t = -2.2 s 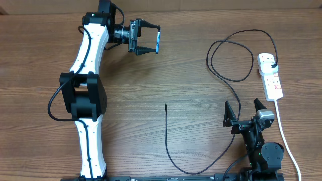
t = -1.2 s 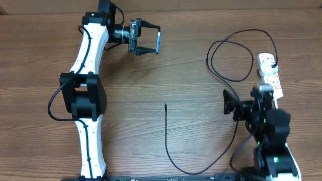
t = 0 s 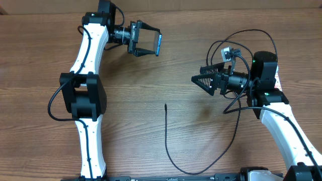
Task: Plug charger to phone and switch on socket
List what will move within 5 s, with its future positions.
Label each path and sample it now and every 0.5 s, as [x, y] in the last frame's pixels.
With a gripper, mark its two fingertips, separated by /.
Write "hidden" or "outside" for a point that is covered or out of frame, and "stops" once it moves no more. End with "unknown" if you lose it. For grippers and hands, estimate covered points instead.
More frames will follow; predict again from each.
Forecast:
Galaxy S24+ phone: [157, 43] [156, 44] [159, 44] [159, 45] [157, 45] [155, 44] [155, 40] [167, 43] [174, 46] [178, 47] [179, 48]
robot's left gripper: [156, 49]/[159, 30] [153, 51]/[157, 32] [157, 50]/[162, 32] [156, 50]/[161, 33] [155, 51]/[160, 34] [152, 50]/[158, 34] [154, 46]/[160, 28] [164, 48]/[172, 32] [174, 53]/[183, 36] [175, 53]/[185, 37] [180, 56]/[191, 40]
robot's right gripper: [193, 79]/[200, 70] [194, 69]/[202, 65] [191, 51]/[199, 53] [183, 52]/[193, 57] [174, 58]/[187, 62] [168, 49]/[183, 52] [167, 50]/[183, 53] [169, 49]/[185, 52] [171, 50]/[187, 53] [173, 50]/[189, 54] [175, 49]/[190, 54]

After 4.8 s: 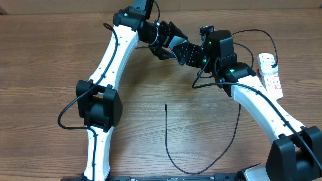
robot's right gripper: [175, 49]/[189, 54] [176, 49]/[190, 53] [177, 52]/[190, 57] [179, 53]/[189, 56] [180, 54]/[188, 56] [181, 54]/[187, 55] [181, 54]/[186, 55] [182, 54]/[185, 55] [182, 54]/[185, 55] [183, 54]/[185, 55] [183, 52]/[184, 52]

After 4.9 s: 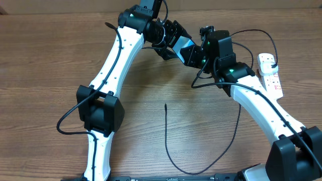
Galaxy S24+ phone: [184, 48] [184, 48] [186, 43] [185, 36] [176, 26] [169, 23] [166, 25] [161, 28] [162, 27] stops
robot's left gripper: [179, 53]/[190, 37] [178, 54]/[190, 35] [176, 54]/[191, 31] [161, 38]/[176, 13] [155, 34]/[170, 9] [148, 31]/[159, 3] [148, 28]/[155, 3] [149, 24]/[153, 8] [150, 20]/[152, 14] [151, 18]/[152, 14] [151, 16]/[152, 13]
robot's right gripper: [183, 52]/[184, 52] [183, 51]/[183, 51] [184, 51]/[184, 51] [188, 41]/[188, 41] [176, 28]/[176, 28] [172, 27]/[172, 27] [169, 31]/[169, 31] [162, 33]/[162, 33] [162, 32]/[162, 32] stops

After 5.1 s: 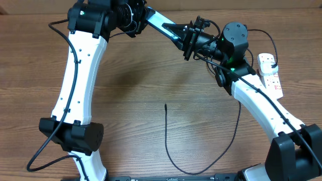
Galaxy S24+ phone: [162, 24] [162, 24] [162, 24] [162, 25] [164, 27] [149, 24] [119, 29] [101, 32] [106, 34] [111, 35] [110, 36]
robot's left gripper: [151, 16]/[152, 13] [151, 16]/[152, 14] [152, 15]/[152, 14] [152, 16]/[152, 15] [152, 17]/[152, 16] [141, 13]/[141, 13] [100, 10]/[100, 10] [100, 12]/[100, 12] [111, 14]/[111, 14] stops
robot's right gripper: [163, 30]/[163, 30] [163, 29]/[163, 31] [163, 29]/[163, 31] [163, 28]/[162, 32] [164, 21]/[160, 41] [167, 16]/[162, 43] [176, 25]/[177, 40] [171, 56]/[188, 65] [163, 79]/[187, 79] [161, 103]/[183, 101] [158, 117]/[178, 114]

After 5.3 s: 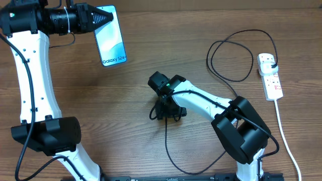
Galaxy S24+ phone: [110, 36] [110, 36] [110, 36] [109, 34] [107, 32] [106, 19] [105, 10] [111, 4] [117, 3] [122, 3] [125, 3]
black charger cable plug: hidden hidden hidden hidden [142, 96] [145, 62] [141, 46] [141, 39] [141, 37] [140, 35] [139, 34]
robot's left gripper: [111, 16]/[111, 16] [111, 16]/[111, 16] [111, 16]/[111, 16] [111, 16]/[111, 16] [109, 11]/[109, 11] outside outside outside outside outside outside
robot's right gripper: [162, 118]/[176, 116] [164, 116]/[171, 115] [166, 115]/[168, 115] [165, 114]/[165, 114] [143, 101]/[143, 101] [147, 71]/[147, 71] [144, 55]/[144, 55] [143, 49]/[143, 49] [144, 47]/[144, 47] [141, 46]/[141, 46] [141, 45]/[141, 45]

